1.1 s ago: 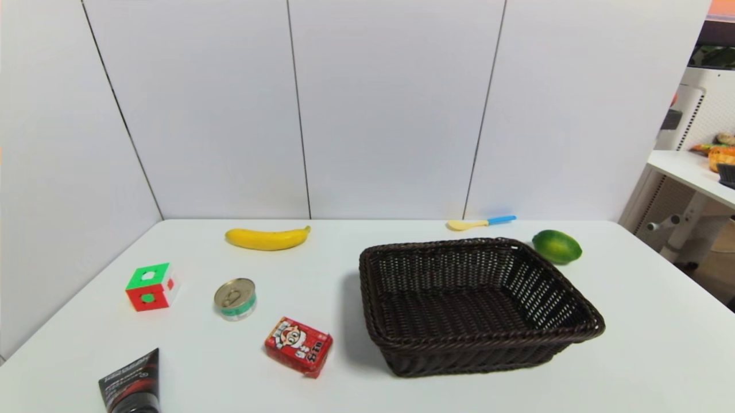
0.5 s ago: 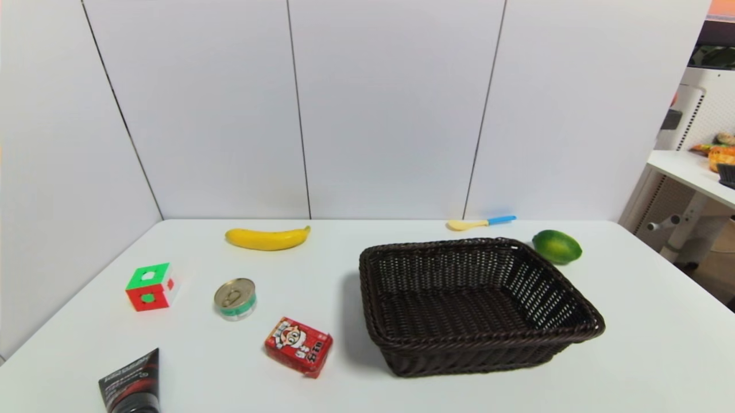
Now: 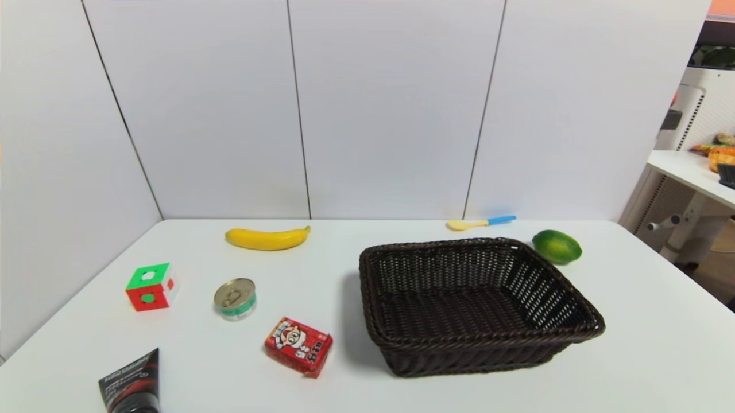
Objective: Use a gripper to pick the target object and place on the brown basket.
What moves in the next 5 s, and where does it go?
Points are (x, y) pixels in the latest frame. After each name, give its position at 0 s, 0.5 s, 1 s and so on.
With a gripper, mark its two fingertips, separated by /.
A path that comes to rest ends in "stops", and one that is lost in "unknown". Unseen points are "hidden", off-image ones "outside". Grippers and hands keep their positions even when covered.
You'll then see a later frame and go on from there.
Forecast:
robot's left gripper: outside outside/(32, 382) (4, 154)/(86, 181) (187, 156)/(213, 193) (255, 197)/(265, 227) (267, 215)/(276, 240) (270, 222)/(279, 246) (272, 231)/(281, 253) (272, 228)/(281, 250) (273, 234)/(277, 243) (273, 231)/(275, 237)

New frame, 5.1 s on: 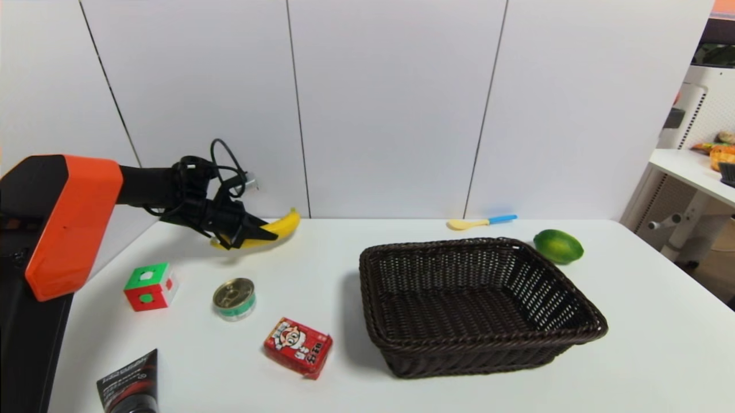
yellow banana: (258, 234) (275, 205) (344, 206) (417, 230) (434, 252) (450, 274) (458, 285) stops
robot's left gripper: (272, 227)/(275, 234) (283, 194)/(285, 202) (359, 194)/(361, 206) (463, 227)/(470, 242) (484, 253)/(500, 286) (439, 233)/(463, 278) (261, 237)/(285, 295) (83, 336)/(139, 389) outside outside outside

